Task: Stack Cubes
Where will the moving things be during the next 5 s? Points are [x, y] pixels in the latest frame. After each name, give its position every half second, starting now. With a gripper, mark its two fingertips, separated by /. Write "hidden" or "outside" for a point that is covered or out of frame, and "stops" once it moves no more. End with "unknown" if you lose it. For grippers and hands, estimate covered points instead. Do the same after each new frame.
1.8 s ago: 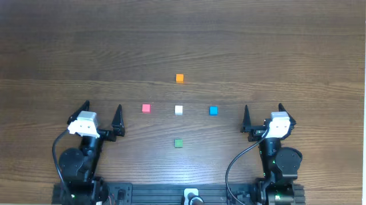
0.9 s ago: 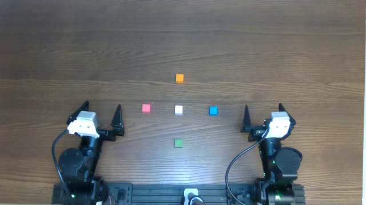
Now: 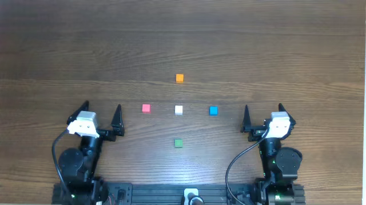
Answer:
robot's left gripper: [89, 102]/[119, 106] [89, 102]/[119, 106] [95, 104]/[123, 108] [116, 89]/[143, 93] [137, 108]/[162, 109] [133, 111]/[157, 110] [139, 109]/[152, 109] [141, 108]/[150, 108] [143, 108]/[149, 108] [154, 104]/[160, 103] [175, 105]/[181, 105]

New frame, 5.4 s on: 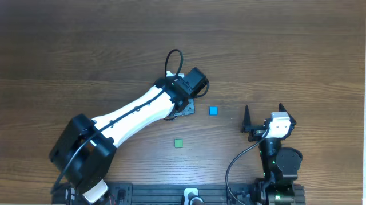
robot's left gripper: [176, 108]/[181, 108] [176, 108]/[181, 107] [176, 107]/[181, 106] [176, 108]/[181, 107] [173, 107]/[185, 106] [173, 95]/[194, 93] [171, 80]/[190, 78] [174, 81]/[189, 80] [176, 83]/[185, 82] [179, 82]/[183, 82] [180, 82]/[186, 81]

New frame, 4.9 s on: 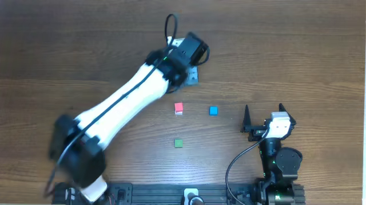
robot's left gripper: [181, 76]/[187, 76] [178, 104]/[183, 103] [178, 106]/[183, 106] [177, 107]/[183, 107] [177, 109]/[182, 108] [177, 109]/[182, 108] [176, 109]/[183, 109] [166, 103]/[192, 100] [110, 48]/[136, 34] [74, 62]/[105, 56] [73, 96]/[107, 98]

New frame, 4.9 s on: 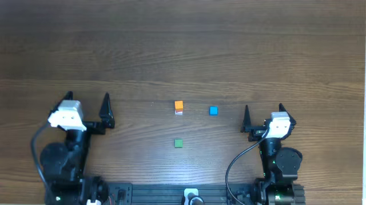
robot's left gripper: [73, 93]/[107, 94] [78, 100]/[111, 102] [83, 102]/[114, 105] stops
robot's right gripper: [247, 106]/[278, 105] [247, 106]/[278, 105] [247, 106]/[278, 105] [247, 106]/[278, 105] [248, 106]/[278, 104] [236, 108]/[261, 100] [213, 109]/[232, 103] [177, 135]/[200, 129] [168, 139]/[194, 134] [167, 145]/[193, 143] [168, 146]/[193, 146]

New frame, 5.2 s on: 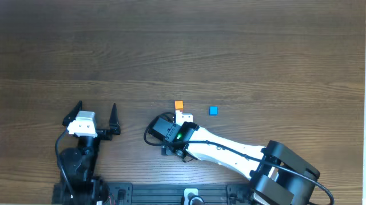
robot's right gripper: [170, 146]/[193, 145] [172, 146]/[189, 146] [172, 145]/[186, 145] [175, 145]/[183, 145] [177, 144]/[181, 144] [174, 121]/[178, 121] [180, 99]/[184, 99] [178, 103]/[182, 103] stops

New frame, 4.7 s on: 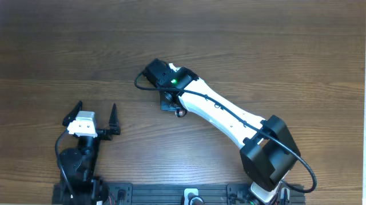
robot's right gripper: [177, 103]/[181, 103] [178, 103]/[181, 103] [171, 104]/[188, 103] [172, 95]/[200, 95] [204, 90]/[232, 92] [204, 110]/[227, 111] [204, 111]/[222, 111] [210, 111]/[216, 111] [213, 113]/[216, 113] [189, 90]/[193, 90] [178, 100]/[182, 100]

